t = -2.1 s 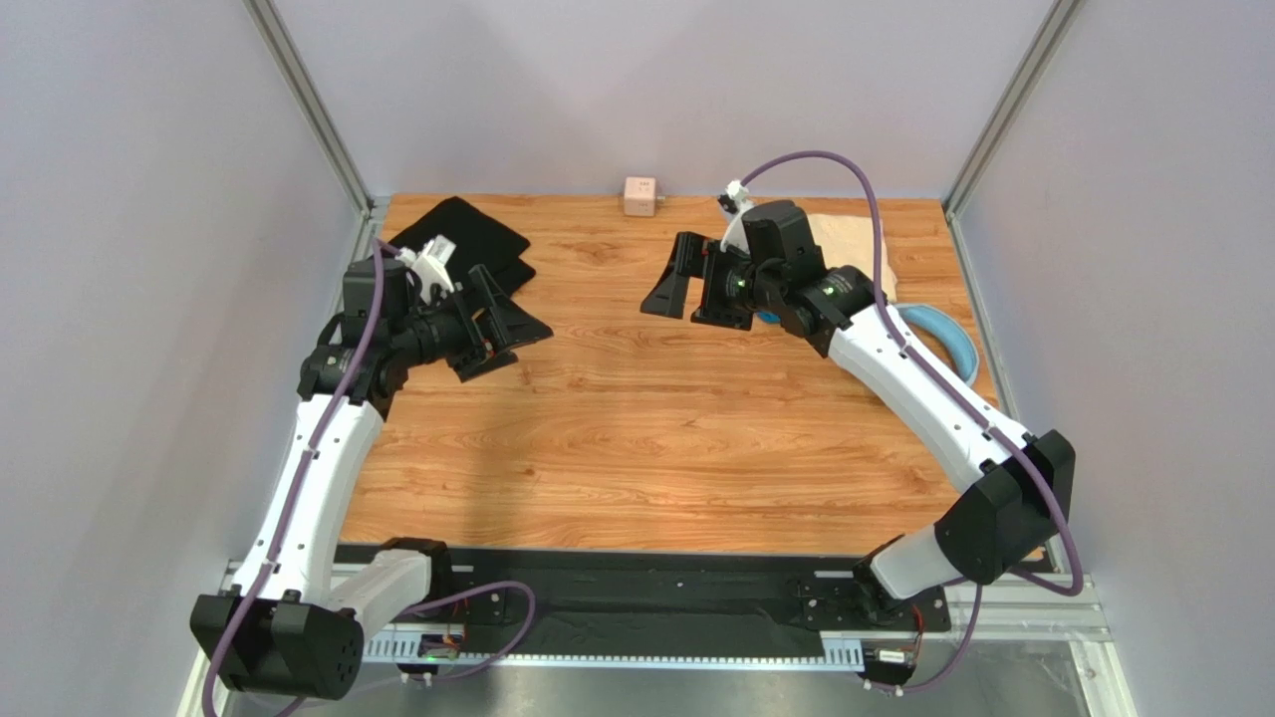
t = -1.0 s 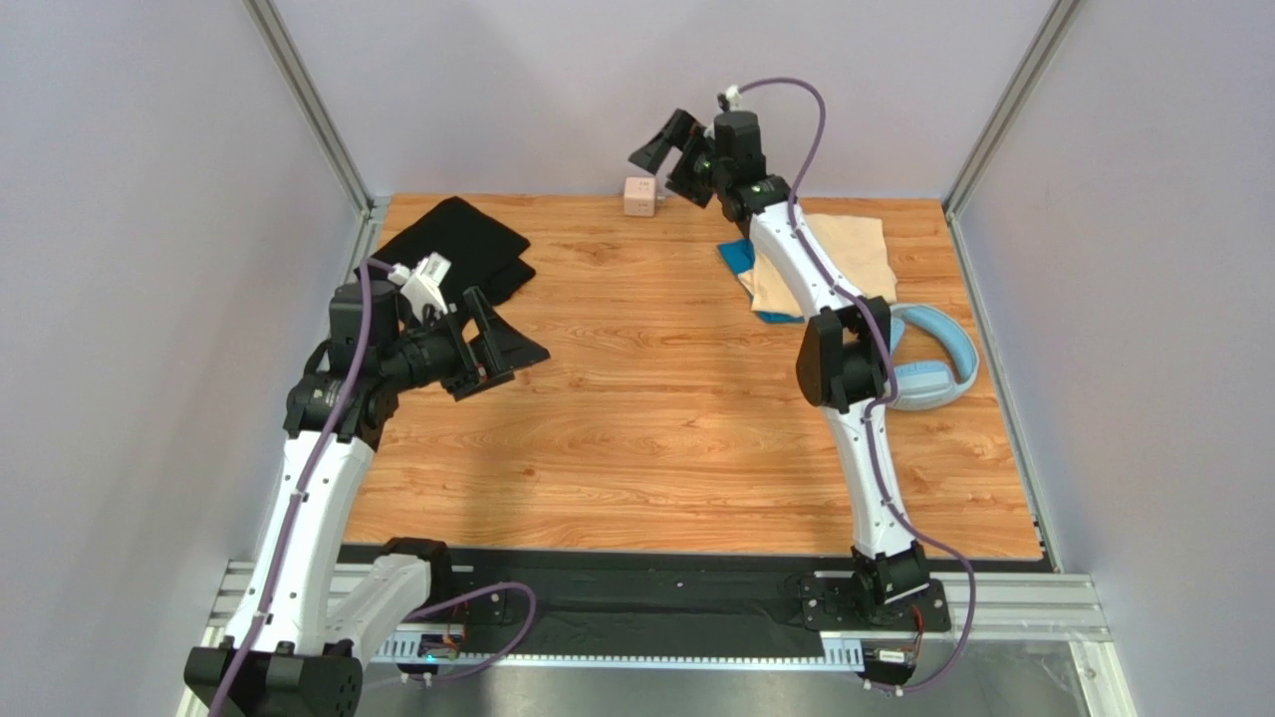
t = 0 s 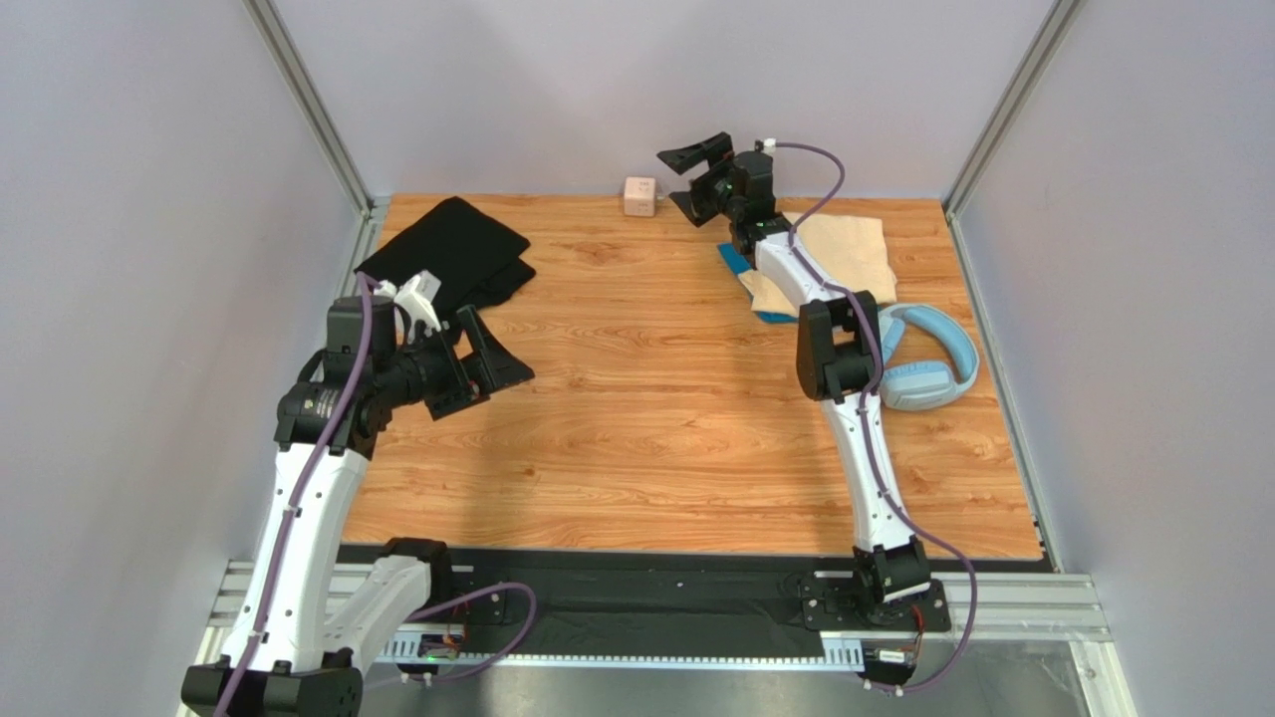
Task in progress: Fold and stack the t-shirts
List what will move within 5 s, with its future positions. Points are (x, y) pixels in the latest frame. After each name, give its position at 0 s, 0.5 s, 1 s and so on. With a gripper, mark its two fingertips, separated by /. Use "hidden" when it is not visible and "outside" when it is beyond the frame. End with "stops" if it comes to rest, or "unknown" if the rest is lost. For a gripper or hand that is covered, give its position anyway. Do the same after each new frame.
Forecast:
robot's left gripper: (490, 392)/(531, 372) (489, 390)/(530, 368) (487, 392)/(528, 369) (487, 393)/(528, 369) (486, 372)/(528, 347) (524, 267)/(555, 240) (581, 219)/(598, 190) (618, 226)/(634, 197) (605, 281)/(628, 252) (575, 305)/(608, 284) (560, 314)/(595, 295)
robot's right gripper: (662, 157)/(673, 194) (655, 185)/(663, 222) (652, 181)/(655, 218) (647, 180)/(650, 216) (645, 184)/(647, 220) (635, 223)/(646, 260) (636, 253)/(658, 287) (644, 284)/(673, 314) (708, 276)/(752, 301) (822, 297)/(870, 330) (913, 335)/(963, 374)

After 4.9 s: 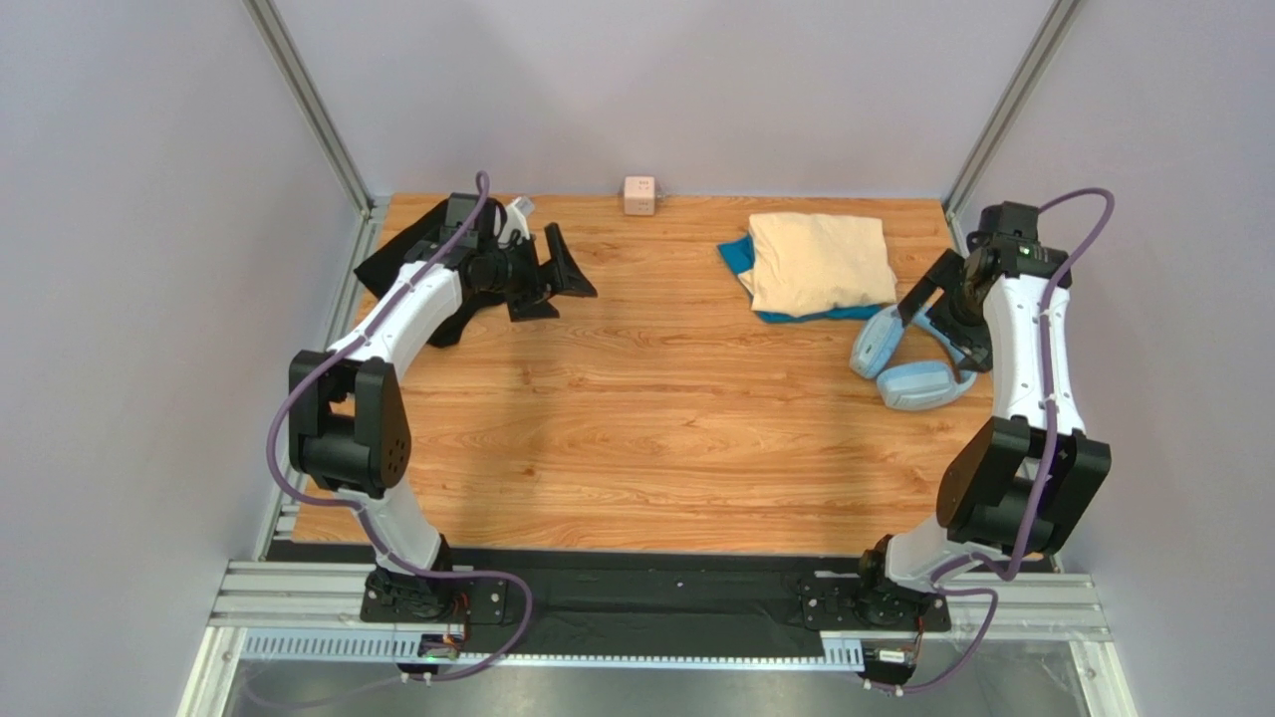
light blue headphones: (916, 356) (916, 356) (918, 353) (921, 346) (916, 345) (897, 343) (856, 347) (715, 355) (616, 386) (586, 397) (562, 413)
robot's left gripper: (561, 313)/(596, 293) (556, 328)/(592, 310) (550, 341)/(586, 324) (547, 350)/(584, 334) (548, 347)/(585, 331) (547, 350)/(584, 334) (549, 350)/(586, 334) (513, 276)/(546, 253) (490, 302)/(525, 279) (483, 391)/(524, 374) (484, 413)/(525, 397)
robot's right gripper: (908, 327)/(958, 365) (943, 368)/(986, 412) (934, 361)/(973, 404) (953, 347)/(988, 393) (936, 351)/(969, 392) (923, 381)/(934, 393) (893, 374)/(906, 386) (746, 367)/(759, 375) (646, 390)/(661, 394) (611, 395)/(626, 397) (596, 411)/(611, 412)

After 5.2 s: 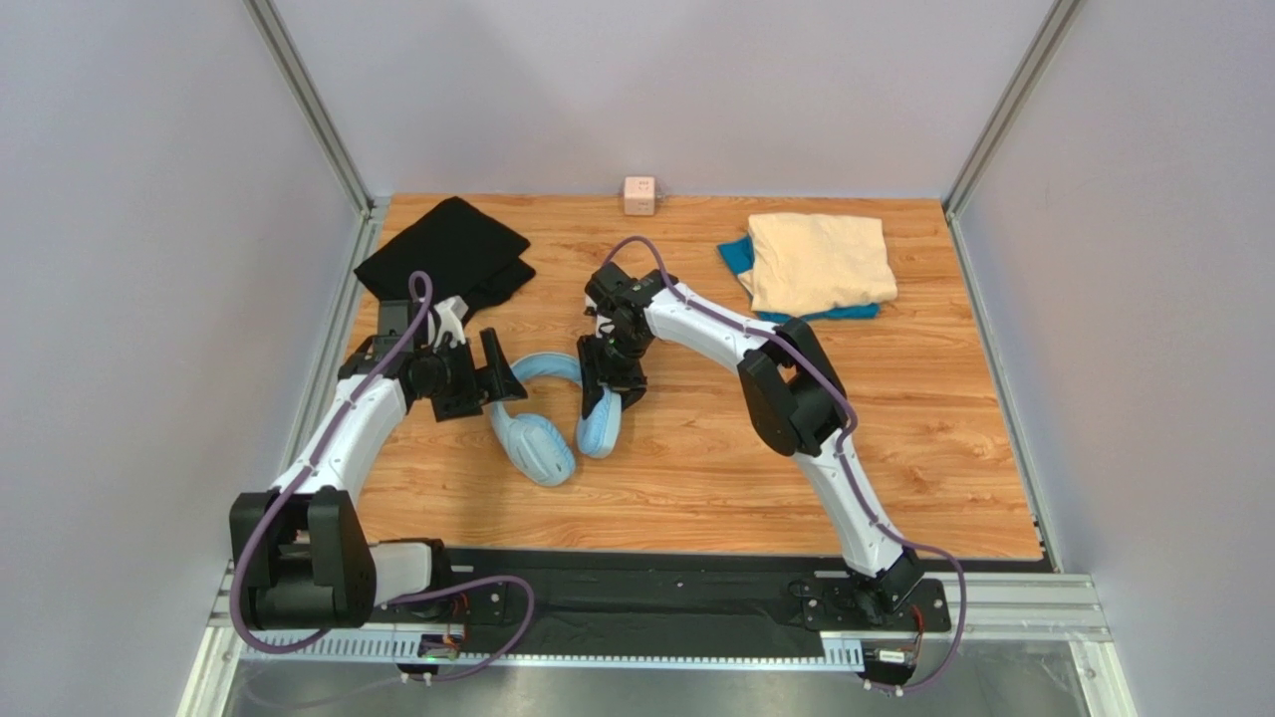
light blue headphones: (556, 418) (558, 418) (548, 406) (559, 371) (539, 381) (520, 400) (519, 404) (527, 414) (536, 417) (543, 421) (532, 423)
robot's left gripper: (484, 409)/(525, 394) (480, 412)/(521, 397) (500, 412)/(500, 412) (492, 376)/(492, 376) (483, 387)/(483, 387) (470, 409)/(470, 409) (473, 408)/(473, 408) (480, 419)/(480, 419) (488, 426)/(488, 426) stops
robot's right gripper: (589, 415)/(610, 416) (586, 418)/(615, 419) (572, 405)/(606, 409) (593, 342)/(626, 354) (567, 364)/(600, 377) (540, 383)/(575, 397) (533, 385)/(569, 400) (538, 404)/(579, 414) (548, 412)/(596, 412) (560, 407)/(611, 397) (590, 398)/(642, 388)

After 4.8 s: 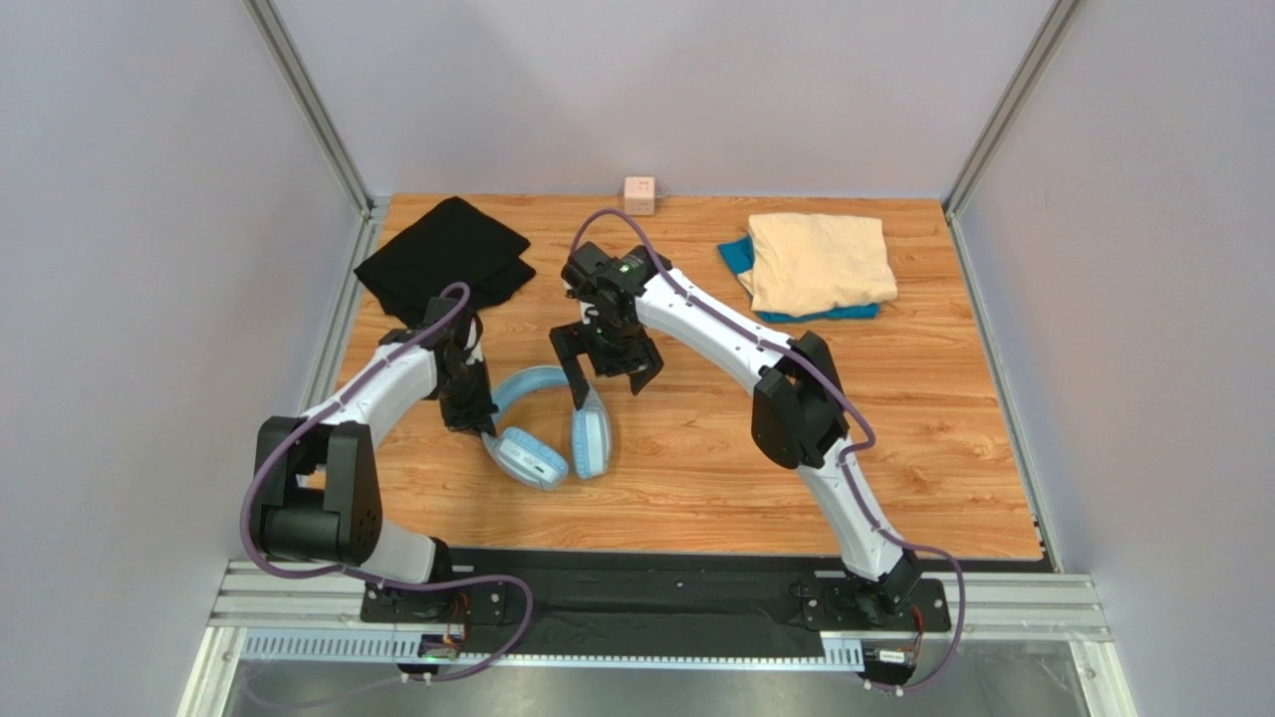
light blue headphones: (546, 426) (502, 413) (439, 391) (411, 396) (400, 401) (393, 411) stops
robot's left gripper: (491, 433)/(491, 433) (443, 431)/(443, 431) (376, 414)/(376, 414) (353, 423)/(353, 423) (343, 433)/(343, 433) (332, 426)/(356, 407) (383, 337)/(405, 317) (401, 300)/(420, 278) (434, 323)/(452, 301) (439, 324)/(455, 302) (429, 318)/(444, 296)
robot's right gripper: (582, 406)/(633, 391) (621, 356)/(674, 355) (668, 321)/(721, 330) (688, 309)/(739, 323) (682, 323)/(731, 340) (680, 327)/(728, 345) (675, 337)/(720, 357) (686, 355)/(733, 374) (686, 362)/(732, 382) stops

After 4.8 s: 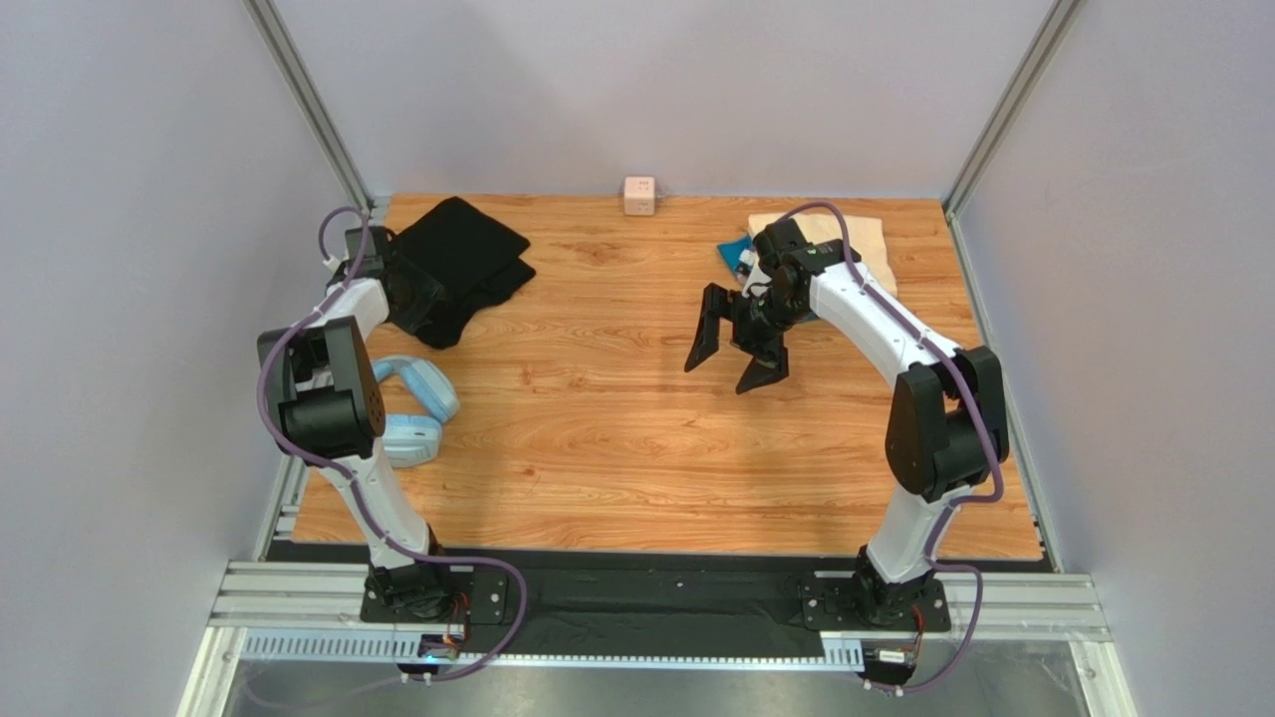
black t-shirt: (446, 269) (446, 269) (480, 304) (530, 339) (618, 333) (715, 313) (668, 372) (626, 408) stops
robot's left gripper: (430, 319)/(445, 296) (432, 317)/(447, 297) (457, 333)/(457, 333) (542, 302)/(542, 302) (600, 266)/(600, 266) (696, 193)/(696, 193) (592, 327)/(592, 327) (514, 381)/(514, 381) (500, 404)/(500, 404) stops
robot's right gripper: (688, 370)/(736, 390) (686, 364)/(733, 384) (685, 363)/(731, 383) (681, 353)/(727, 374) (699, 318)/(741, 344) (726, 306)/(765, 338) (740, 302)/(781, 333) (727, 366)/(775, 389) (697, 416)/(746, 429) (700, 417)/(726, 424) (705, 418)/(705, 418)

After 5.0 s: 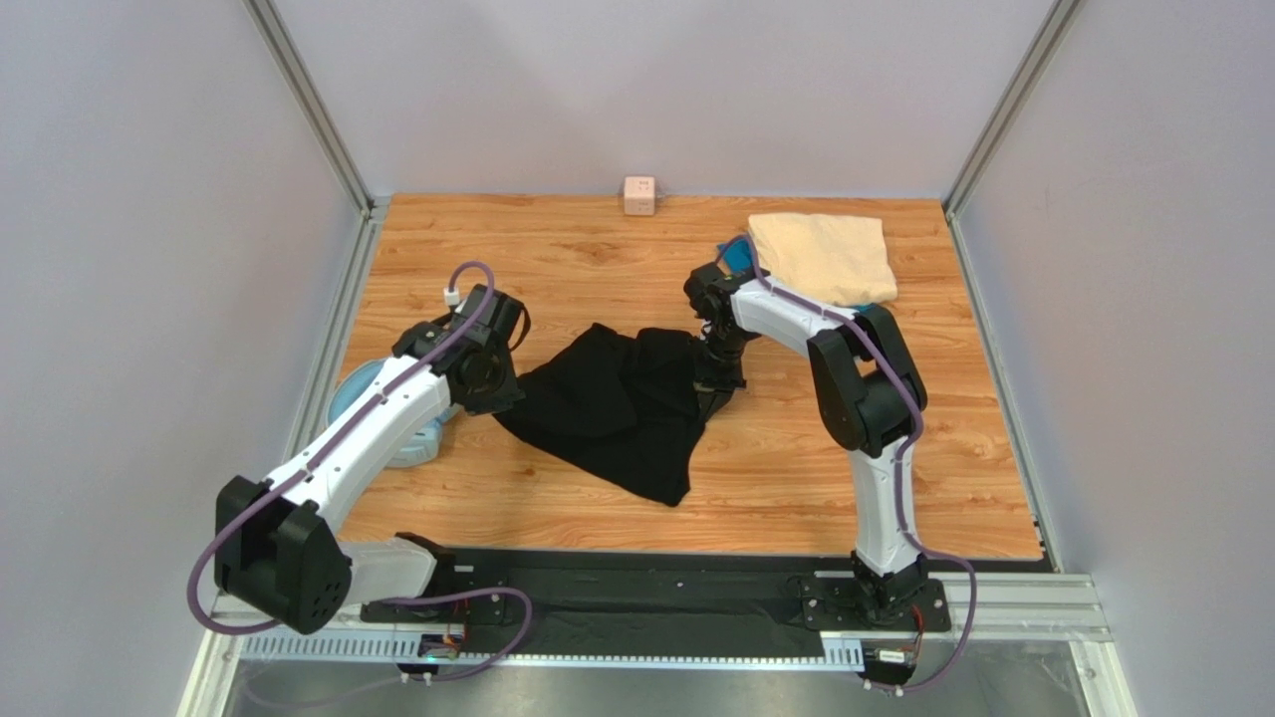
black t-shirt: (624, 408) (632, 389) (644, 370) (682, 342) (671, 324) (697, 319) (731, 373) (741, 398) (743, 402) (730, 391) (692, 347)
robot's left gripper: (504, 405)/(504, 405) (501, 409)/(501, 409) (498, 409)/(522, 403) (545, 355)/(575, 347) (553, 383)/(582, 376) (554, 388)/(582, 381) (581, 377)/(608, 372) (623, 350)/(651, 349) (634, 345)/(660, 345) (616, 349)/(616, 349) (511, 264)/(511, 264)
robot's right gripper: (705, 418)/(705, 418) (710, 383)/(710, 383) (720, 309)/(720, 309) (720, 242)/(720, 242) (691, 216)/(691, 216) (740, 163)/(740, 163) (832, 251)/(832, 251) (872, 358)/(872, 358) (878, 376)/(878, 376) (875, 368)/(875, 368) (895, 283)/(895, 283)

